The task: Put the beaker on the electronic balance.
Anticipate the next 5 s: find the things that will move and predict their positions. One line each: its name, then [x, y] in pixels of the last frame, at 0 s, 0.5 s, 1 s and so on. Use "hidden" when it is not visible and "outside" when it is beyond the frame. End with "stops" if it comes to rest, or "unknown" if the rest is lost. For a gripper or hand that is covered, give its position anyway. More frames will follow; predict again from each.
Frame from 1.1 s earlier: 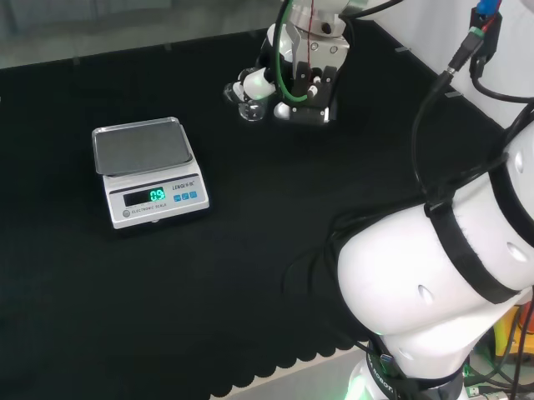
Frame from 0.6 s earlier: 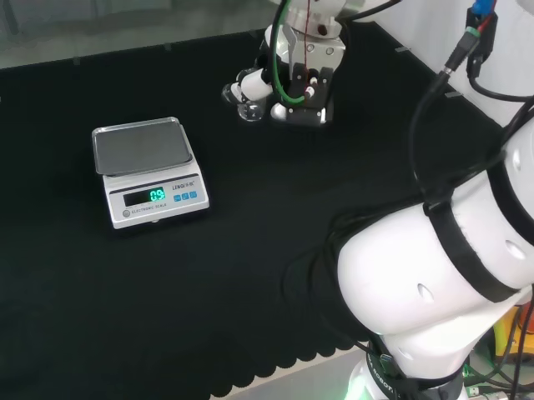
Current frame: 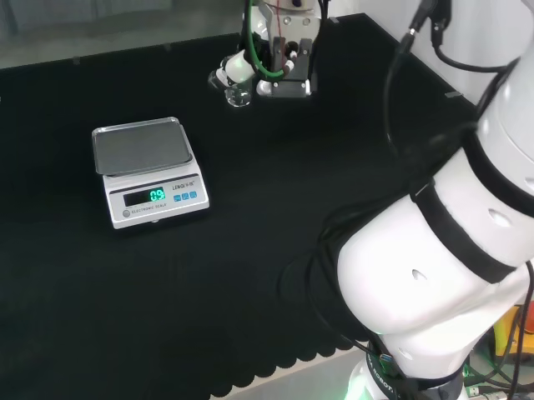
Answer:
clear glass beaker: [237, 80] [219, 64] [188, 60] [167, 71] [161, 84] [161, 93] [155, 104] [144, 115] [144, 120] [148, 124] [152, 123]
robot's hand: [228, 74] [212, 60] [179, 50] [156, 67] [155, 76] [154, 88] [148, 98] [132, 110] [139, 115] [138, 119] [145, 122]

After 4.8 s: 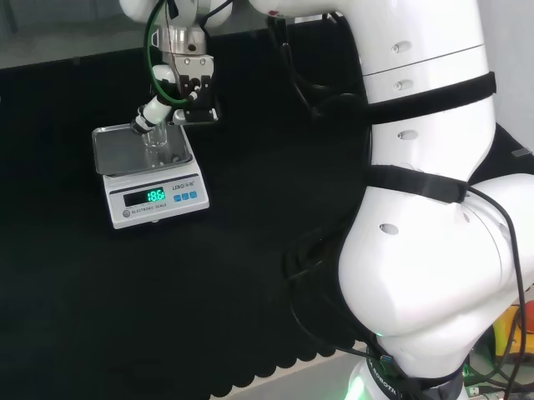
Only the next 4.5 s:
robot's hand: [145, 124] [144, 117] [149, 119] [153, 124] [155, 120] [161, 97] [179, 76] [208, 45] [241, 14] [266, 4]

